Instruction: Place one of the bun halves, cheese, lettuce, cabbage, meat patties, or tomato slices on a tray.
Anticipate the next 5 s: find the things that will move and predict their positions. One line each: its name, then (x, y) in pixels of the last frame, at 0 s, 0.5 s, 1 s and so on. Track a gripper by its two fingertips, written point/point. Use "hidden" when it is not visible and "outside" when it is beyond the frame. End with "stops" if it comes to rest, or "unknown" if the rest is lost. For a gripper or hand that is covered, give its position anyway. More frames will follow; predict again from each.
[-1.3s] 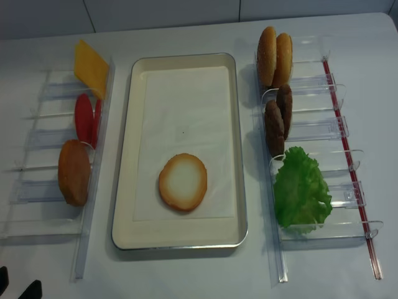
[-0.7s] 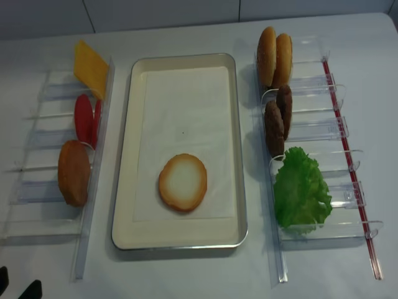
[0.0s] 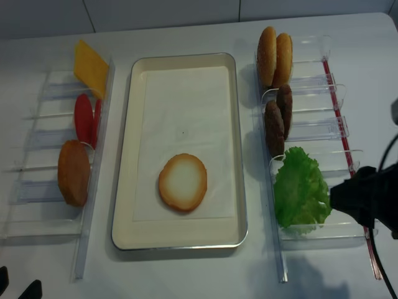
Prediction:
round green lettuce leaf: (297, 188) (297, 188) (296, 188) (287, 181) (205, 167) (166, 171) (155, 175) (160, 177) (170, 180) (178, 183) (181, 183)
right gripper: (331, 201)/(339, 199) (303, 190)/(313, 192) (287, 186)/(297, 187) (284, 166)/(288, 165) (203, 157)/(207, 155) (167, 164)/(171, 162) (154, 171)/(158, 168) (161, 172)/(165, 169) (177, 172)/(181, 170) (189, 174)/(195, 172) (191, 181)/(207, 176)

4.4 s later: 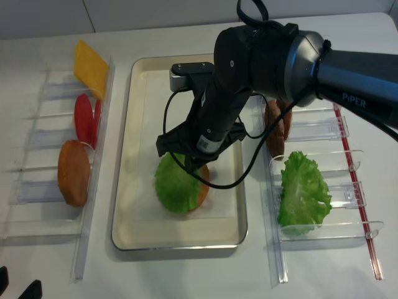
right gripper: (188, 173)/(192, 171) (191, 179)/(203, 175) (197, 179)/(217, 173) (215, 156)/(239, 146) (245, 121)/(270, 110) outside outside outside outside outside outside

